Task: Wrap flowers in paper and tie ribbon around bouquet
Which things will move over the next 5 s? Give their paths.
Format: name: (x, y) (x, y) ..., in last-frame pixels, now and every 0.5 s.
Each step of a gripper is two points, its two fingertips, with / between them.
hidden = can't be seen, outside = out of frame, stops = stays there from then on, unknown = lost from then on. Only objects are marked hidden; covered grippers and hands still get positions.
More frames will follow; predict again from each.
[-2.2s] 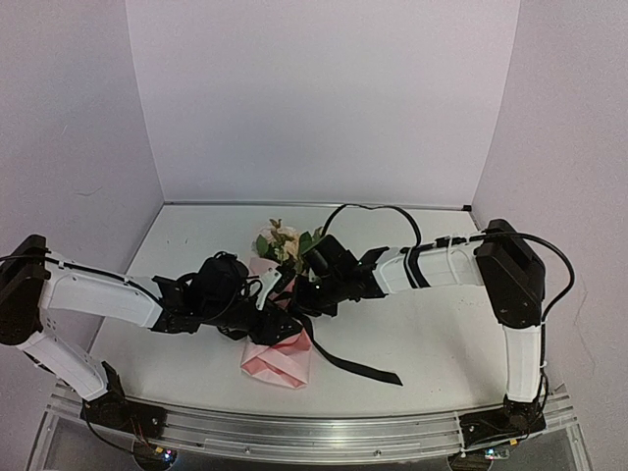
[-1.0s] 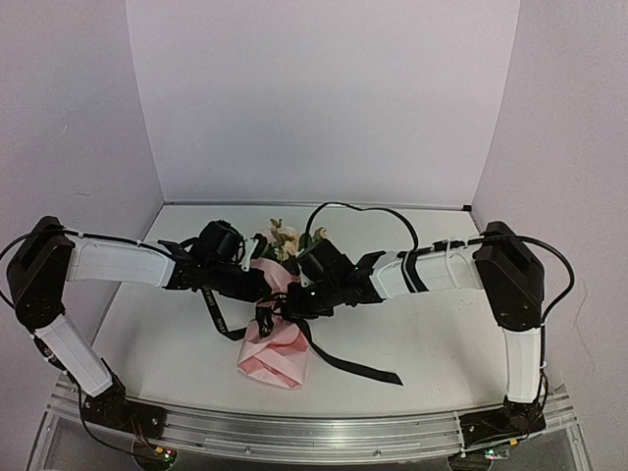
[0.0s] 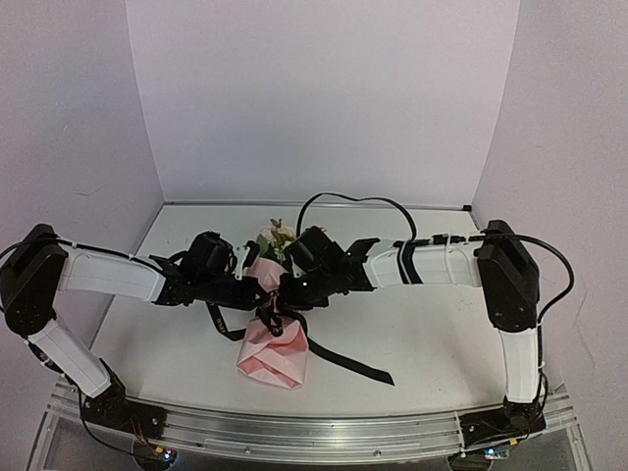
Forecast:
left gripper: (272, 296)/(268, 301) (275, 296)/(271, 302) (273, 301)/(269, 308) (273, 303)/(270, 310) (273, 301)/(270, 308) (273, 295)/(269, 302) (272, 290)/(269, 296) (273, 292)/(270, 298) (275, 300)/(271, 306) (276, 304)/(272, 310) (276, 307)/(272, 313)
right gripper: (276, 301)/(278, 307) (274, 301)/(276, 307) (272, 299)/(274, 305) (272, 301)/(274, 307) (273, 301)/(275, 307) (275, 299)/(277, 304) (277, 296)/(280, 302) (276, 300)/(282, 309) (272, 307)/(285, 322) (268, 316)/(278, 328) (264, 325)/(269, 332)

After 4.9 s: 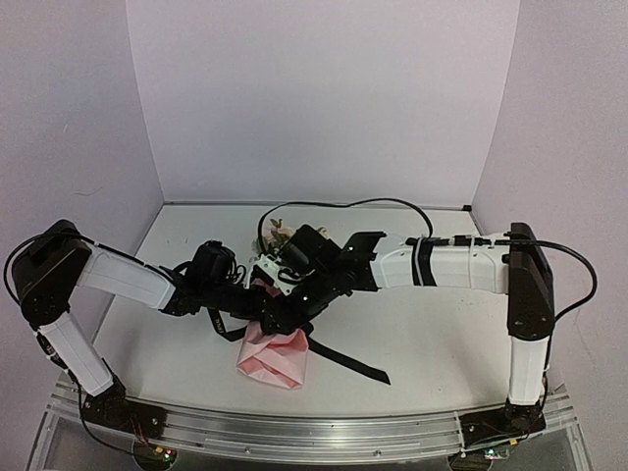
pink paper-wrapped bouquet: (279, 307) (279, 307) (279, 307) (279, 307) (282, 307) (285, 307) (284, 308) (286, 308) (289, 308) stops
left gripper: (276, 307)/(272, 313) (275, 309)/(271, 315) (273, 307)/(269, 313) (258, 296)/(255, 301) (244, 293)/(241, 298) (231, 292)/(228, 296) (224, 297)/(221, 301) (226, 299)/(223, 303) (234, 298)/(230, 303) stops
right gripper: (264, 325)/(270, 332) (263, 324)/(268, 331) (265, 320)/(270, 327) (281, 311)/(285, 317) (295, 311)/(298, 317) (307, 313)/(310, 318) (307, 313)/(310, 318) (307, 312)/(310, 318) (308, 311)/(311, 317) (304, 307)/(311, 319) (302, 302)/(316, 321)

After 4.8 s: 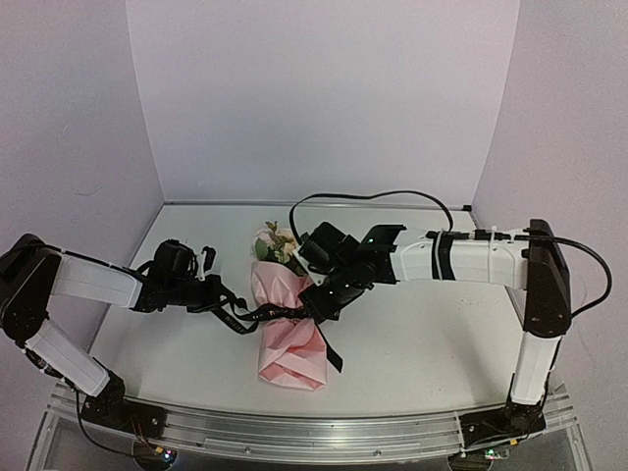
right gripper: (300, 300)/(316, 322) (304, 305)/(315, 320) (319, 308)/(323, 315) (329, 309)/(332, 315) (340, 311)/(342, 317) (317, 303)/(327, 319) (308, 303)/(319, 322) (311, 307)/(321, 326) (309, 309)/(320, 327) stops

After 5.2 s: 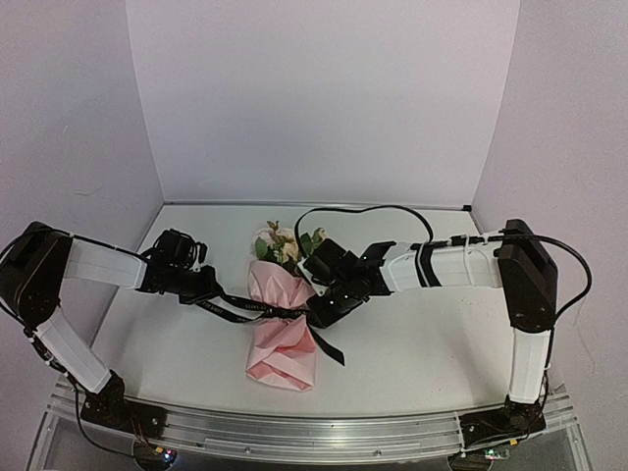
pink paper-wrapped bouquet: (285, 308) (279, 308) (275, 307) (274, 306) stops
left gripper: (225, 292)/(222, 296) (223, 288)/(220, 291) (225, 279)/(222, 282) (223, 281)/(220, 285) (217, 281)/(214, 285) (216, 287)/(214, 291) (217, 291)/(214, 295) (218, 290)/(215, 293) (218, 289)/(215, 293) (216, 286)/(213, 290) (214, 282)/(211, 286)
right gripper: (306, 312)/(316, 327) (301, 316)/(309, 327) (296, 318)/(301, 326) (303, 318)/(308, 324) (322, 311)/(325, 318) (329, 311)/(335, 321) (331, 310)/(338, 328) (337, 316)/(340, 336) (329, 318)/(333, 328) (326, 312)/(330, 320) (324, 306)/(328, 312)

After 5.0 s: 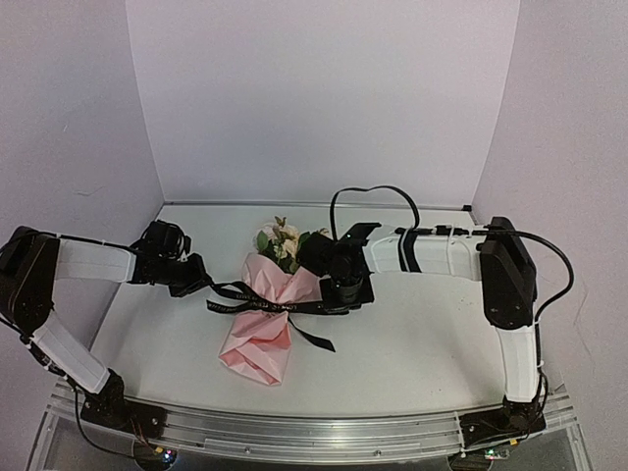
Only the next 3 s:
pink paper-wrapped bouquet: (273, 302) (281, 296) (283, 294) (284, 294) (285, 293) (283, 293) (278, 300)
left gripper: (214, 282)/(211, 286) (206, 289)/(203, 294) (202, 293)/(199, 297) (198, 292)/(196, 295) (196, 288)/(194, 293) (196, 266)/(194, 271) (197, 217)/(194, 222)
right gripper: (324, 305)/(328, 311) (339, 306)/(342, 312) (345, 307)/(348, 313) (348, 306)/(351, 312) (353, 302)/(355, 308) (360, 283)/(362, 296) (370, 250)/(371, 282)

